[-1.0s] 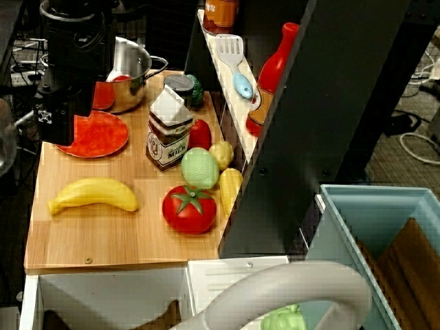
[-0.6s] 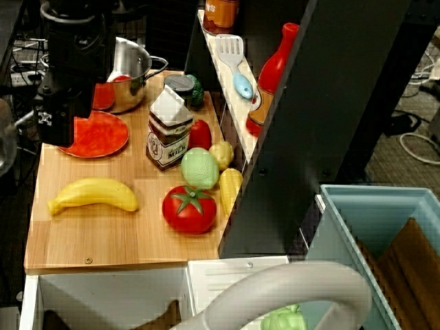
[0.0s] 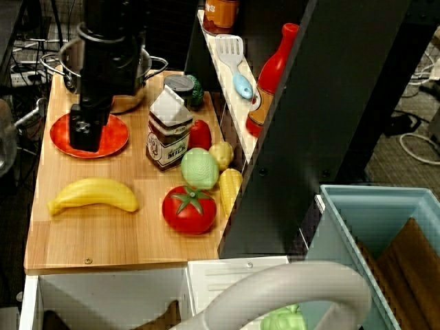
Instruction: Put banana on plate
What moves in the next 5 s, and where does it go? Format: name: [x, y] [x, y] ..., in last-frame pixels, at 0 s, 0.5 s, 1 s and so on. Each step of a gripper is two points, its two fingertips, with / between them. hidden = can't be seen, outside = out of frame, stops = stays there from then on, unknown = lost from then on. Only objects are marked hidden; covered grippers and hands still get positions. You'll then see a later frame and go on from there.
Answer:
yellow banana: [94, 194] [94, 194] [94, 194] [94, 194] [94, 194] [94, 193] [95, 191] [95, 189] [93, 187] [94, 155] [95, 130]
black robot gripper: [84, 149]/[98, 122] [97, 151]/[96, 125] [96, 166]/[91, 140] [87, 176]/[88, 148] [82, 190]/[85, 161] [87, 193]/[89, 166] [91, 196]/[92, 173] [95, 198]/[95, 179] [93, 197]/[93, 179] [95, 165]/[95, 147] [95, 138]/[96, 121]

